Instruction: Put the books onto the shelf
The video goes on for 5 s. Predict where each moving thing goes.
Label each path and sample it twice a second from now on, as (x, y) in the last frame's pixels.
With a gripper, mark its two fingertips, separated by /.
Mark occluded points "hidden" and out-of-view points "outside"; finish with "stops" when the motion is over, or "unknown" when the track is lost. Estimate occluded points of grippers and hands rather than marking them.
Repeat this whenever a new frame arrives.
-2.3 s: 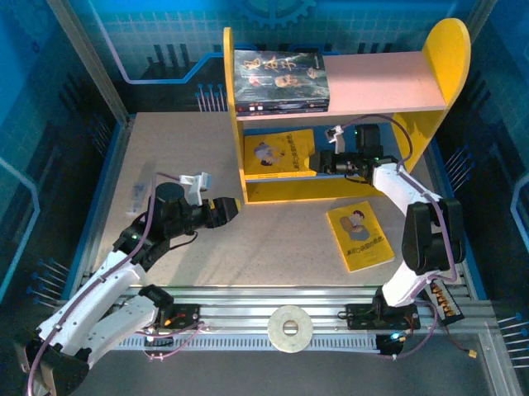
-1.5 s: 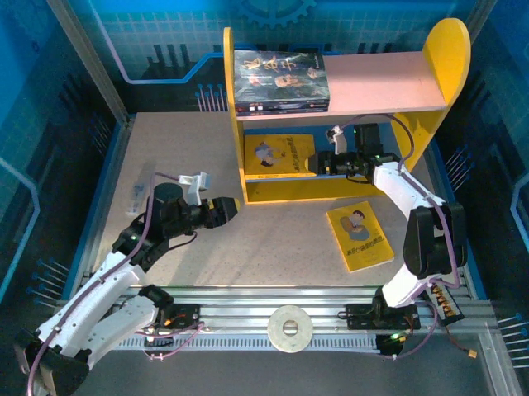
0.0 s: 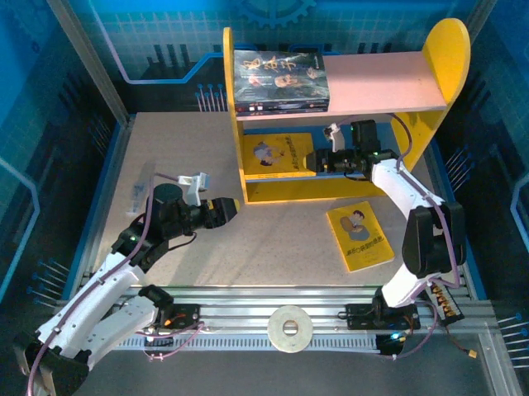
yellow book: (360, 236) (360, 236) (360, 236) (360, 236) (360, 236) (360, 236) (359, 236) (355, 236) (329, 238) (315, 239) (301, 241)
robot's left gripper: (226, 205)/(238, 203) (226, 205)/(238, 203) (227, 205)/(238, 204) (226, 205)/(238, 204) (234, 222)/(246, 220) (253, 237)/(265, 235) (254, 235)/(266, 234) (254, 235)/(266, 234) (254, 238)/(266, 236) (261, 247)/(274, 246) (268, 249)/(281, 247)
robot's right gripper: (304, 162)/(314, 161) (304, 162)/(314, 162) (303, 162)/(314, 161) (305, 160)/(317, 158) (325, 189)/(341, 186) (360, 216)/(378, 225) (366, 218)/(386, 228) (360, 222)/(378, 232) (334, 226)/(350, 231) (319, 235)/(335, 239) (310, 242)/(323, 243)

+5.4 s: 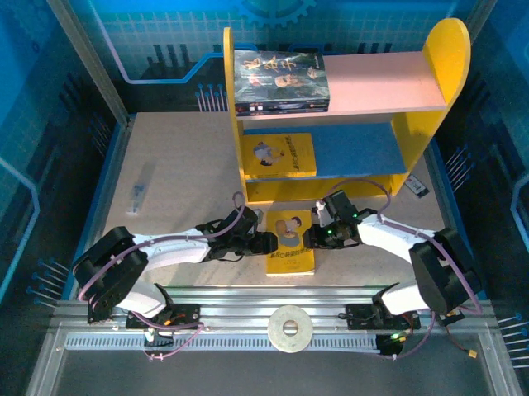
yellow book: (290, 242) (281, 242) (272, 238) (271, 233) (276, 226) (285, 207) (295, 184) (306, 162) stops
robot's left gripper: (261, 246)/(275, 245) (255, 248)/(270, 247) (256, 247)/(271, 245) (260, 239)/(271, 238) (267, 235)/(271, 235) (279, 208)/(282, 208) (297, 174)/(301, 173) (302, 168)/(306, 167) (306, 170)/(309, 169) (306, 169)/(308, 168) (299, 175)/(311, 171)
robot's right gripper: (304, 243)/(313, 243) (303, 244)/(306, 244) (292, 240)/(293, 240) (285, 237)/(288, 237) (297, 245)/(305, 244) (323, 226)/(334, 226) (325, 214)/(340, 217) (321, 194)/(333, 200) (321, 187)/(327, 195) (327, 182)/(329, 185) (332, 182)/(333, 183)

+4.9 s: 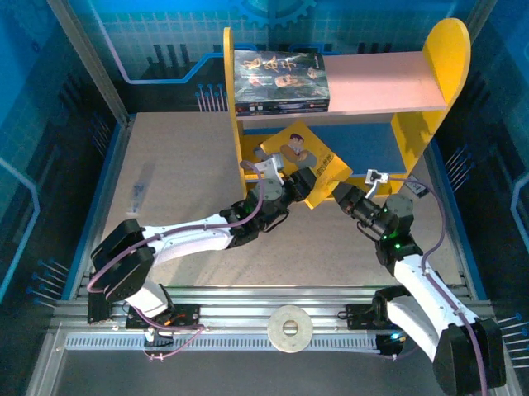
yellow book: (306, 163) (316, 170) (319, 178) (316, 182) (313, 185) (313, 188) (309, 187) (306, 185) (304, 180) (304, 174) (305, 167)
robot's left gripper: (302, 174)/(312, 169) (287, 171)/(302, 167) (268, 182)/(284, 179) (264, 188)/(280, 186) (271, 186)/(275, 186) (276, 186)/(278, 185) (274, 184)/(277, 184) (272, 184)/(274, 183) (272, 182)/(274, 181) (269, 177)/(272, 176) (266, 180)/(275, 178)
robot's right gripper: (330, 183)/(331, 184) (352, 178)/(353, 179) (348, 190)/(349, 191) (344, 193)/(345, 193) (339, 196)/(340, 196) (338, 195)/(341, 197) (336, 203)/(340, 207) (328, 212)/(332, 217) (327, 207)/(330, 212) (331, 195)/(332, 196) (338, 184)/(339, 184)

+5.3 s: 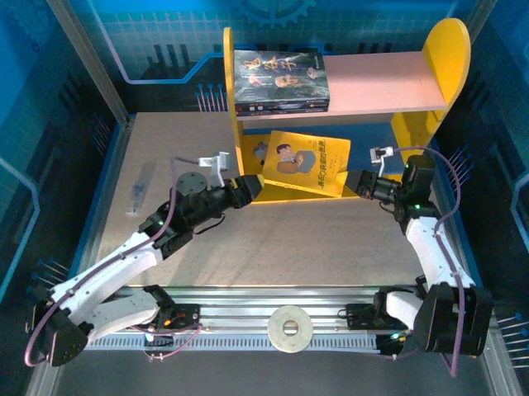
yellow book: (306, 163) (300, 152) (286, 146) (282, 145) (281, 146) stops
robot's left gripper: (253, 180)/(263, 178) (232, 188)/(243, 186) (212, 195)/(225, 193) (209, 197)/(223, 194) stops
robot's right gripper: (338, 176)/(338, 176) (332, 161)/(333, 161) (316, 155)/(317, 156) (312, 152)/(312, 152) (309, 153)/(310, 153) stops

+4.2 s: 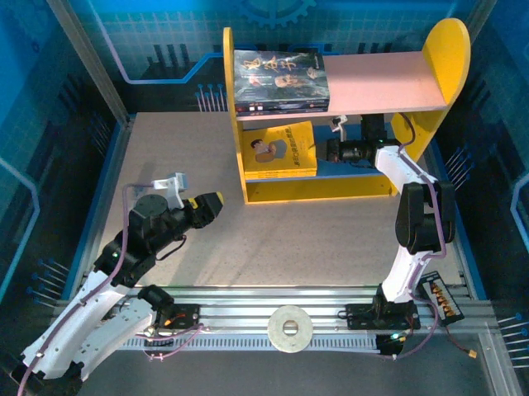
robot's right gripper: (309, 153)/(309, 153) (308, 153)/(309, 153) (308, 154)/(309, 154) (308, 154)/(309, 154) (307, 154)/(310, 154) (306, 154)/(310, 155) (303, 156)/(311, 155) (301, 157)/(311, 155) (299, 159)/(312, 155) (296, 160)/(313, 155) (301, 160)/(319, 157)

